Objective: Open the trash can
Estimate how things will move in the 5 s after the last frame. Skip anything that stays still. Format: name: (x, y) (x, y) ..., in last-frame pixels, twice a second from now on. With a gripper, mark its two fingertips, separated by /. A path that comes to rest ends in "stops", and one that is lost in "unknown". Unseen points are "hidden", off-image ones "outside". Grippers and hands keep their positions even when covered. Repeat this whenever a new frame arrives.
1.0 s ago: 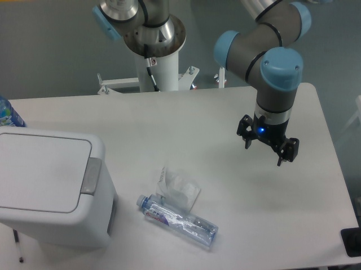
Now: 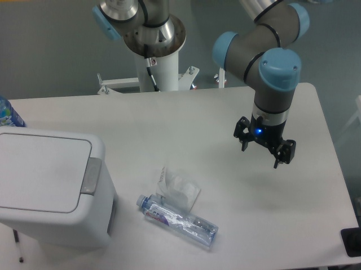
gripper: (276, 164)/(246, 148) (275, 165)/(243, 151) (267, 174)/(231, 167) (251, 186)/(212, 181) (213, 193)/(169, 188) (179, 196)/(134, 187) (155, 194)/(110, 184) (150, 192)/(106, 182) (144, 188)/(100, 178) (140, 185)/(97, 175) (139, 187)/(96, 177)

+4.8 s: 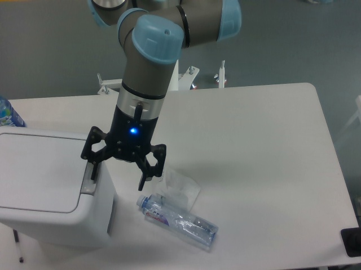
white trash can lid: (41, 172) (41, 172) (41, 172) (40, 170) (22, 158) hidden hidden hidden hidden hidden hidden
gripper: (139, 186)/(96, 176) (139, 187)/(96, 177) (139, 187)/(96, 177) (139, 188)/(96, 177) (139, 188)/(97, 178) (139, 188)/(96, 178) (139, 188)/(96, 178) (145, 188)/(100, 178) (218, 185)/(175, 181) (267, 185)/(227, 182) (281, 186)/(241, 179)

